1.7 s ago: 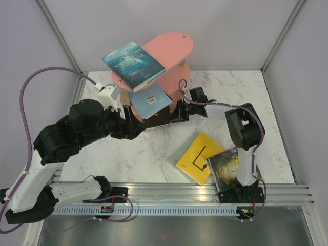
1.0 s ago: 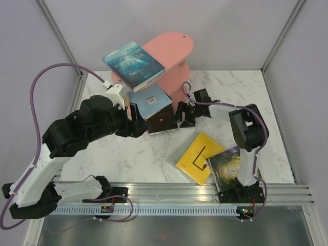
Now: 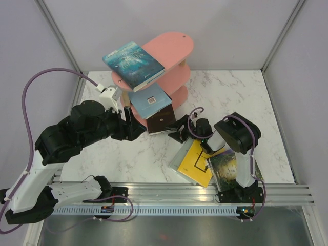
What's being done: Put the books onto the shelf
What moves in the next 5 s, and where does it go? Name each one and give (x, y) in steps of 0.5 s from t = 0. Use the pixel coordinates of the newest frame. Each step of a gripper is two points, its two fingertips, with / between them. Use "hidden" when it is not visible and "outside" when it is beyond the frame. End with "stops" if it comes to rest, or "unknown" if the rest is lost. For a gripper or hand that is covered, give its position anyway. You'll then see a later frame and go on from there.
black book: (157, 115) (157, 115) (157, 109) (154, 103) (149, 108) (147, 112) stops
robot's left gripper: (132, 125)/(145, 128) (132, 126)/(145, 129) (132, 127)/(146, 129) (132, 126)/(145, 129) (131, 127)/(145, 129) (131, 127)/(145, 129) (129, 127)/(144, 130) (153, 140)/(168, 145) (171, 159)/(184, 164) (174, 163)/(187, 167) (188, 167)/(193, 168)
robot's right gripper: (166, 127)/(169, 135) (169, 125)/(170, 131) (171, 121)/(171, 124) (169, 106)/(171, 108) (164, 116)/(165, 118) (162, 121)/(168, 126) (180, 117)/(188, 124) (209, 122)/(219, 130) (212, 141)/(223, 151) stops

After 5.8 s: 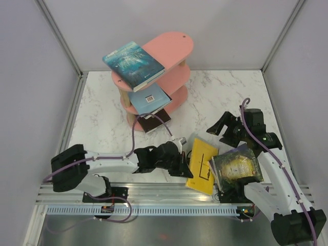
yellow book: (202, 166) (187, 156) (177, 136) (179, 122) (178, 107) (167, 90) (150, 77) (138, 66) (136, 64) (134, 61) (134, 61)
robot's left gripper: (192, 176)/(192, 176) (174, 165)/(174, 165) (166, 148)/(166, 148) (167, 137)/(167, 137) (166, 122)/(167, 120) (159, 108)/(164, 104) (159, 86)/(160, 85) (129, 61)/(130, 59) (132, 56)/(133, 54) (126, 63)/(130, 54) (116, 65)/(126, 52)
robot's right gripper: (207, 131)/(219, 139) (202, 123)/(211, 134) (199, 122)/(207, 133) (192, 112)/(195, 126) (188, 98)/(188, 98) (183, 85)/(183, 86) (172, 78)/(172, 78) (176, 59)/(174, 74) (191, 61)/(188, 75) (193, 64)/(190, 78) (192, 66)/(190, 81)

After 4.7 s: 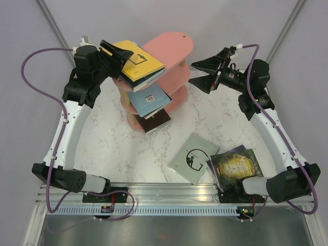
pale grey-green book: (194, 158) (194, 158) (194, 158) (193, 161) (191, 169) (189, 177) (190, 178) (192, 178) (189, 177) (173, 169) (160, 158)
robot's left gripper: (125, 64)/(131, 52) (110, 66)/(122, 52) (91, 86)/(107, 73) (110, 144)/(123, 133) (116, 156)/(129, 146) (124, 165)/(136, 155) (147, 175)/(160, 169) (171, 183)/(184, 177) (183, 182)/(188, 179) (177, 177)/(179, 176) (156, 161)/(157, 159)
robot's right gripper: (192, 65)/(190, 79) (192, 67)/(190, 82) (192, 88)/(197, 102) (198, 125)/(203, 129) (204, 136)/(205, 137) (175, 153)/(176, 154) (188, 136)/(201, 141) (196, 166)/(207, 170) (194, 172)/(204, 176) (191, 159)/(204, 164) (187, 143)/(197, 150)

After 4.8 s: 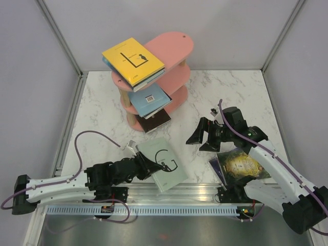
pale grey-green book: (162, 164) (157, 146) (161, 136) (164, 126) (166, 119) (161, 108) (156, 97) (151, 89) (147, 94) stops
robot's left gripper: (161, 167)/(162, 166) (156, 151)/(157, 149) (163, 140)/(164, 138) (168, 132)/(169, 131) (167, 129)/(168, 125) (139, 137)/(143, 128) (132, 138)/(138, 129) (127, 141)/(134, 132) (125, 142)/(132, 133) (126, 142)/(134, 133) (134, 140)/(146, 132)
robot's right gripper: (187, 143)/(199, 149) (185, 145)/(194, 154) (180, 143)/(186, 153) (180, 134)/(185, 144) (181, 122)/(181, 125) (183, 108)/(184, 111) (171, 92)/(172, 95) (156, 88)/(157, 91) (153, 86)/(158, 97) (161, 91)/(168, 102) (188, 93)/(197, 104)

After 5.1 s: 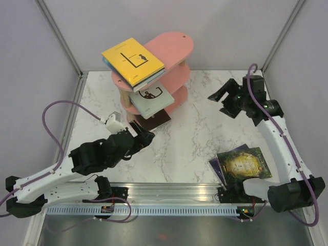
dark green and gold book: (243, 166) (243, 166) (243, 166) (218, 169) (198, 171) (196, 171) (195, 171) (188, 173) (185, 174) (182, 172) (172, 169)
purple book: (235, 165) (235, 165) (235, 165) (213, 168) (195, 171) (194, 171) stops
robot's left gripper: (139, 142)/(153, 134) (164, 151)/(178, 147) (163, 156)/(176, 151) (163, 157)/(175, 153) (161, 161)/(174, 157) (165, 174)/(179, 171) (171, 176)/(184, 174) (173, 176)/(181, 176) (172, 178)/(178, 177) (180, 171)/(183, 171) (164, 164)/(165, 164)
robot's right gripper: (210, 98)/(221, 109) (246, 124)/(253, 134) (258, 142)/(265, 151) (233, 146)/(240, 155) (197, 121)/(206, 129) (212, 150)/(223, 158) (208, 163)/(219, 172) (203, 166)/(205, 168) (200, 166)/(201, 167) (193, 166)/(196, 168) (187, 148)/(199, 156)

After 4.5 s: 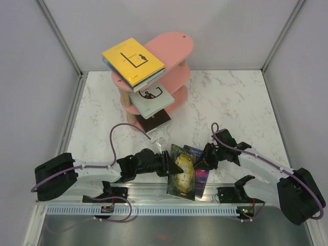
dark green and gold book: (182, 172) (171, 168) (168, 160) (170, 149) (172, 138) (179, 129) (181, 123) (171, 121) (162, 120) (161, 119) (158, 117)
robot's left gripper: (180, 171)/(183, 171) (164, 164)/(165, 164) (153, 154)/(154, 153) (157, 145)/(158, 144) (160, 139)/(161, 138) (152, 151)/(158, 145) (144, 155)/(150, 149) (140, 157)/(147, 150) (141, 158)/(149, 152) stops
robot's right gripper: (193, 166)/(196, 168) (187, 148)/(199, 156) (187, 155)/(193, 165) (179, 154)/(182, 162) (182, 149)/(182, 149) (197, 140)/(198, 141) (183, 127)/(184, 127) (171, 123)/(172, 123) (169, 123)/(177, 128) (174, 131)/(182, 137) (171, 135)/(175, 138)

